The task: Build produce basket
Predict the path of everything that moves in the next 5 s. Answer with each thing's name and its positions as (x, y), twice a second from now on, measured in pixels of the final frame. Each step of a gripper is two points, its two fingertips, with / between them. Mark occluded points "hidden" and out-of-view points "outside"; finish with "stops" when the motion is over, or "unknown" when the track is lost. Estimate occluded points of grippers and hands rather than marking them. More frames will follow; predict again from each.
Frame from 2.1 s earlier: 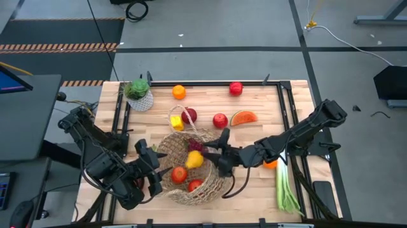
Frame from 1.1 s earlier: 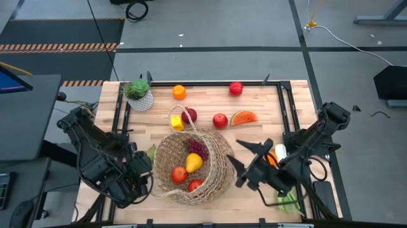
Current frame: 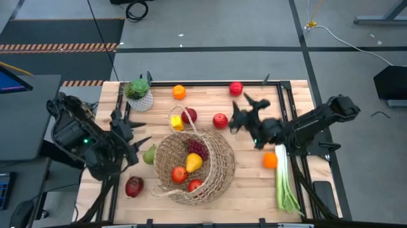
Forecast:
watermelon slice: (244, 118) (244, 118) (244, 118) (244, 118) (244, 118) (244, 118) (242, 118) (243, 117) (235, 109) (223, 117) (212, 137)
robot's left gripper: (147, 124)/(152, 137) (139, 94)/(147, 105) (151, 81)/(157, 93) (171, 89)/(173, 97) (173, 85)/(174, 92) (174, 84)/(176, 91) (178, 89)/(179, 96) (182, 92)/(183, 99) (185, 96)/(186, 103) stops
robot's right gripper: (233, 100)/(243, 93) (237, 88)/(246, 82) (232, 97)/(235, 88) (238, 99)/(242, 91) (244, 111)/(247, 103) (244, 116)/(246, 108) (243, 118)/(243, 113) (244, 114)/(244, 110) (241, 104)/(242, 99) (227, 116)/(227, 110) (206, 133)/(204, 126)

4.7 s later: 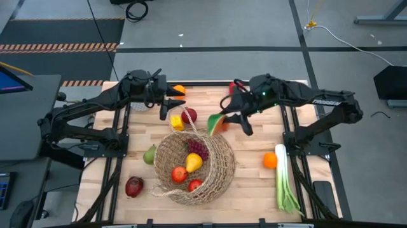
watermelon slice: (218, 124) (208, 145) (199, 166) (199, 174) stops
large orange: (270, 160) (270, 160) (270, 160) (270, 160) (270, 160) (270, 160) (270, 160) hidden (268, 159) (264, 158) (260, 157)
robot's left gripper: (185, 95)/(186, 102) (186, 98)/(187, 105) (186, 101)/(186, 108) (187, 113)/(186, 120) (188, 120)/(187, 128) (192, 130)/(190, 138) (193, 139)/(191, 148) (192, 148)/(189, 157) (191, 153)/(188, 162) (189, 158)/(186, 167) (187, 161)/(184, 170)
robot's right gripper: (220, 122)/(219, 116) (197, 140)/(194, 133) (195, 158)/(189, 143) (203, 154)/(199, 136) (237, 138)/(241, 122) (255, 149)/(263, 137) (266, 162)/(277, 153) (266, 165)/(279, 158) (264, 161)/(276, 154) (264, 159)/(274, 151) (266, 162)/(274, 154)

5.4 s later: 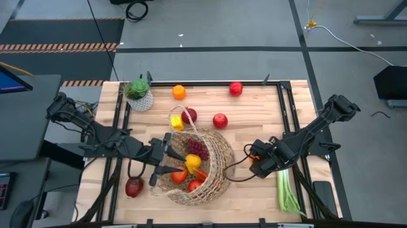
large orange: (256, 156) (228, 155) (207, 159) (203, 164) (212, 165) (218, 166) stops
green and white leek: (286, 180) (286, 180) (286, 180) (286, 180) (286, 180) (286, 180) (286, 180) (286, 180) (285, 180) (281, 181) (270, 170)
robot's left gripper: (186, 162)/(184, 171) (182, 167)/(179, 177) (182, 167)/(179, 177) (181, 169)/(177, 179) stops
robot's right gripper: (255, 160)/(260, 153) (230, 151)/(233, 141) (204, 169)/(205, 157) (200, 171)/(202, 153) (231, 164)/(237, 148) (252, 157)/(261, 144) (266, 157)/(277, 147) (276, 162)/(288, 154) (275, 165)/(286, 158) (266, 166)/(272, 161) (255, 157)/(258, 154)

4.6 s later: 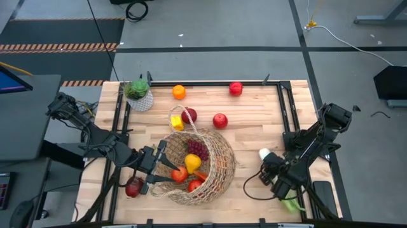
green and white leek: (280, 181) (267, 168) (234, 156) (228, 167) (224, 167) (221, 166) (220, 165) (203, 167) (193, 169) stops
robot's left gripper: (180, 171)/(176, 181) (180, 171)/(176, 181) (180, 170)/(177, 180) (183, 161)/(181, 171) (191, 135)/(191, 145) (205, 144)/(204, 154) (200, 147)/(201, 156) (195, 154)/(196, 163) (191, 162)/(192, 171) (189, 169)/(189, 178) (185, 175)/(183, 185)
robot's right gripper: (265, 166)/(270, 162) (252, 154)/(255, 150) (220, 149)/(221, 144) (211, 158)/(212, 153) (206, 162)/(207, 157) (201, 163)/(201, 157) (201, 167)/(201, 156) (200, 173)/(198, 159) (212, 171)/(212, 157) (216, 172)/(216, 158) (224, 180)/(224, 167)

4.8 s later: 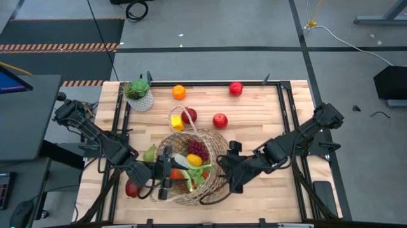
robot's left gripper: (189, 171)/(188, 180) (175, 157)/(175, 167) (153, 146)/(156, 153) (140, 155)/(143, 162) (142, 167)/(146, 174) (143, 166)/(146, 173) (143, 154)/(146, 159) (147, 153)/(150, 159) (146, 147)/(150, 159) (150, 151)/(154, 163) (152, 150)/(156, 162)
robot's right gripper: (219, 176)/(220, 163) (236, 186)/(236, 173) (247, 180)/(249, 169) (247, 173)/(249, 163) (247, 175)/(249, 165) (246, 176)/(248, 165) (245, 175)/(247, 165) (246, 177)/(248, 167) (242, 184)/(244, 174) stops

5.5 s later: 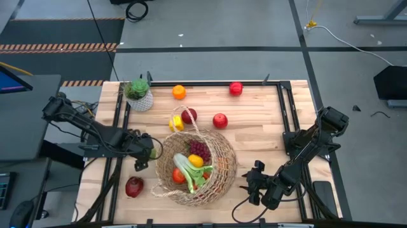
green pear: (149, 152) (146, 138) (170, 146) (171, 148) (172, 149) stops
robot's left gripper: (145, 148)/(148, 159) (143, 134)/(147, 147) (168, 140)/(170, 154) (169, 141)/(172, 158) (140, 152)/(145, 167) (121, 168)/(135, 177) (118, 179)/(132, 187) (121, 187)/(134, 196) (125, 185)/(138, 193) (128, 182)/(139, 191) (129, 180)/(138, 191)

